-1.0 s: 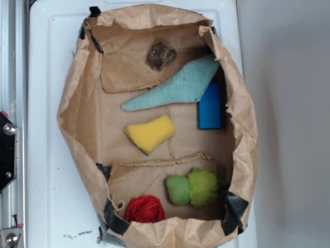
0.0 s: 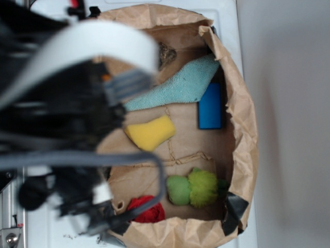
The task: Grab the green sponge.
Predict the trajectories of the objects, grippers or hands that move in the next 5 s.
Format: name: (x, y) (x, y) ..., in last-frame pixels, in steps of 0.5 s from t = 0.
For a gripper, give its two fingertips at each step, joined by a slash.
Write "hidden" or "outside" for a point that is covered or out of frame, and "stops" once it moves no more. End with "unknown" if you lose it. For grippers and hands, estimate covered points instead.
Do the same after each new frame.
robot's right gripper: (91, 104)/(110, 173) (153, 96)/(189, 144) (153, 102)/(189, 148) (154, 103)/(190, 149) (151, 113)/(187, 148) (141, 121)/(171, 156) (134, 122)/(164, 157) (139, 132)/(170, 165) (140, 138)/(170, 171) (143, 138)/(172, 172) (148, 143)/(169, 167)

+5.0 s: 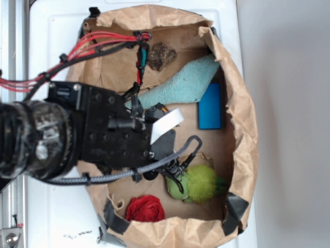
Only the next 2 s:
yellow and green sponge: hidden hidden (154, 129) (149, 123) (130, 116)
robot's right gripper: (148, 143)/(169, 167) (148, 142)/(167, 164) (155, 119)/(175, 146) (161, 99)/(169, 137) (143, 91)/(146, 136)

